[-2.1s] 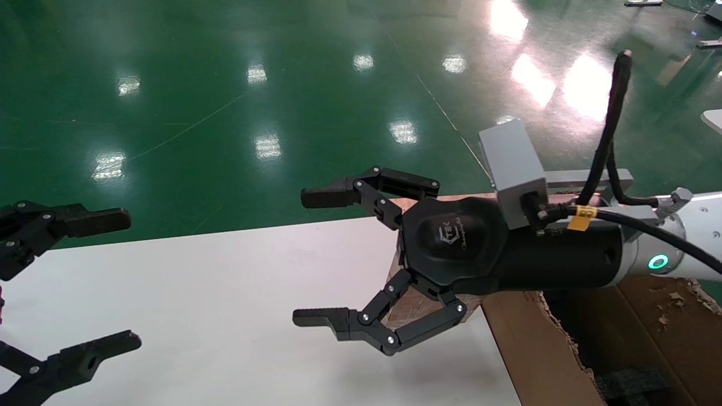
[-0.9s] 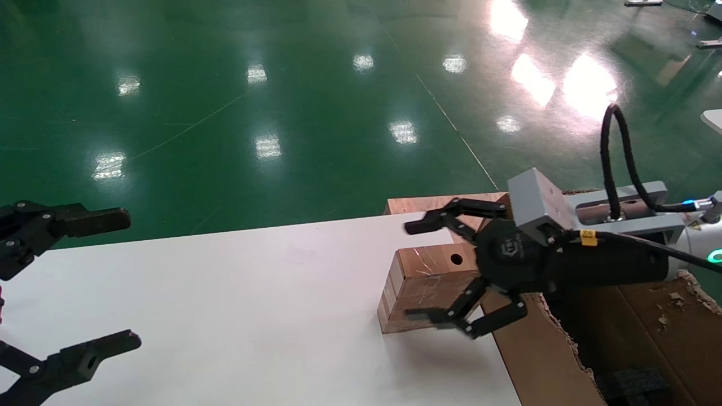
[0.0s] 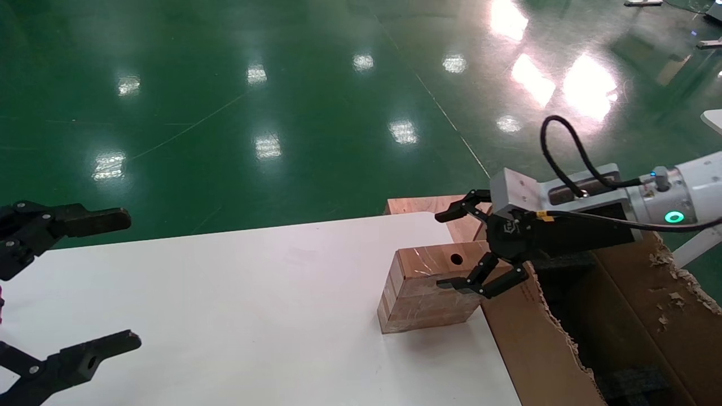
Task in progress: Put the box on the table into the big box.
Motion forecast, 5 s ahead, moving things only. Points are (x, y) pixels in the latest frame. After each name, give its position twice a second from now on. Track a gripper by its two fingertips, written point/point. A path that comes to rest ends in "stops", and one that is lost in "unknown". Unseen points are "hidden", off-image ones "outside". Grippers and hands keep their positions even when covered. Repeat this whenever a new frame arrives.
small brown cardboard box with hole: (432, 286) (432, 286) (432, 286) (432, 286) (432, 287) (432, 260) (433, 187) (621, 173) (672, 222) (671, 254) (667, 278)
robot's left gripper: (58, 335)/(55, 227) (58, 335)/(55, 227) (58, 335)/(55, 227) (59, 335)/(55, 227) (66, 326)/(61, 231) (80, 301)/(76, 246) (85, 280)/(84, 263) (86, 274)/(85, 268) stops
robot's right gripper: (435, 282)/(433, 230) (444, 292)/(440, 242) (451, 294)/(446, 246) (452, 293)/(446, 245) (450, 291)/(445, 248) (441, 282)/(439, 255) (444, 190)/(448, 172) (655, 130)/(671, 112) outside (712, 231)/outside (713, 262)/outside

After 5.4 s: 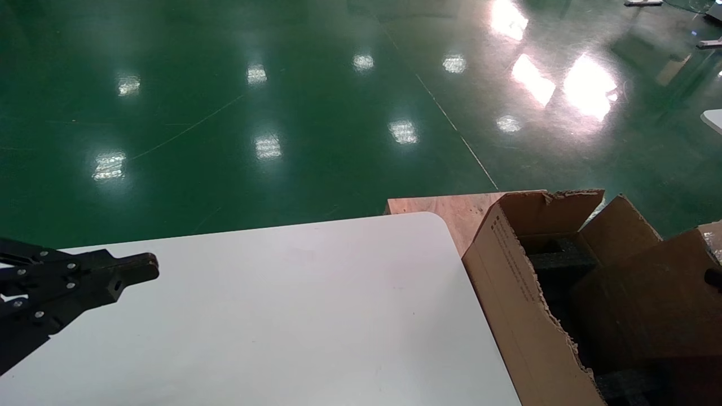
small brown cardboard box with hole: (664, 297) (668, 300) (663, 302) (653, 298) (644, 290) (642, 294) (639, 305) (638, 312) (638, 312) (609, 323) (590, 329)
robot's left gripper: (86, 274)/(85, 268) (86, 274)/(85, 268) (86, 274)/(85, 268) (86, 274)/(85, 268) (86, 274)/(85, 268) (86, 274)/(85, 268) (86, 274)/(85, 268) (86, 274)/(85, 268) (85, 275)/(85, 267) (83, 289)/(81, 254) (72, 315)/(68, 236)
robot's right gripper: (715, 276)/outside (709, 282)/outside (695, 284)/(713, 282) (676, 282)/(694, 280) (661, 270)/(678, 267) (659, 273)/(675, 271) (651, 286)/(667, 284) (646, 295)/(662, 294) (647, 300)/(664, 298) (645, 301)/(668, 298) (595, 262)/(627, 250)

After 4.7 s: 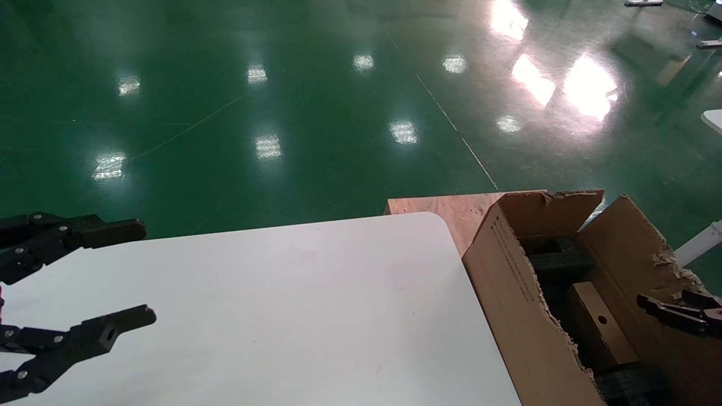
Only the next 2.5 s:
robot's left gripper: (80, 299)/(77, 247) (66, 324)/(62, 232) (58, 334)/(54, 227) stops
robot's right gripper: (636, 294)/(664, 290) (555, 237)/(587, 217) (496, 217)/(526, 185) (472, 207)/(498, 169) (401, 216)/(418, 164) (327, 252)/(336, 183)

